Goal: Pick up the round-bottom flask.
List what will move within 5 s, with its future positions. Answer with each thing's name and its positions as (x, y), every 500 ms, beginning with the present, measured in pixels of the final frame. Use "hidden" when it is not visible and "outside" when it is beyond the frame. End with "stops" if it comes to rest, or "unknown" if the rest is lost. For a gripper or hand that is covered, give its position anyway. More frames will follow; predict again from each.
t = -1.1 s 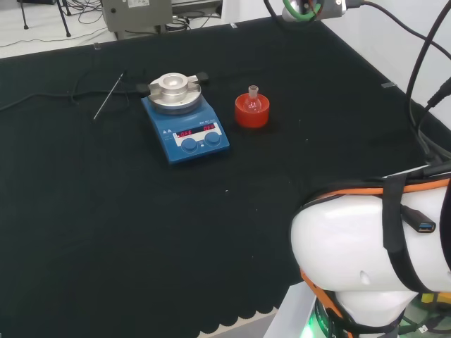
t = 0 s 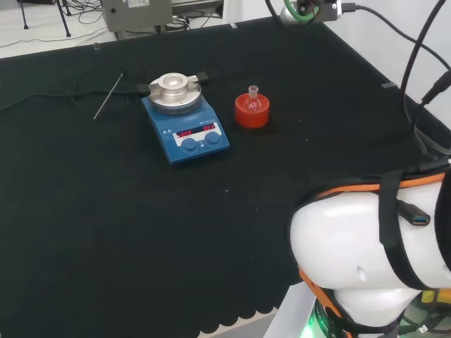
robot's hand: outside outside (230, 13) (233, 29) (234, 45) (238, 67) (245, 76) (249, 82) (251, 84) stops

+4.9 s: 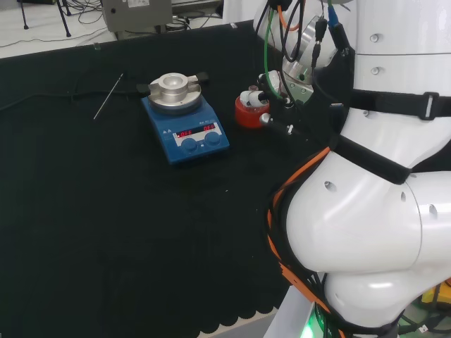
small glass round-bottom flask: (253, 101) (253, 101) (253, 101) (253, 101) (253, 101) (253, 101) (253, 101) (253, 101) (252, 99) (252, 94) (253, 80)
robot's hand: (253, 87) (255, 87) (256, 87) (253, 90) (253, 88) (253, 92) (252, 92) (251, 91) (252, 91) (253, 85) (255, 72)

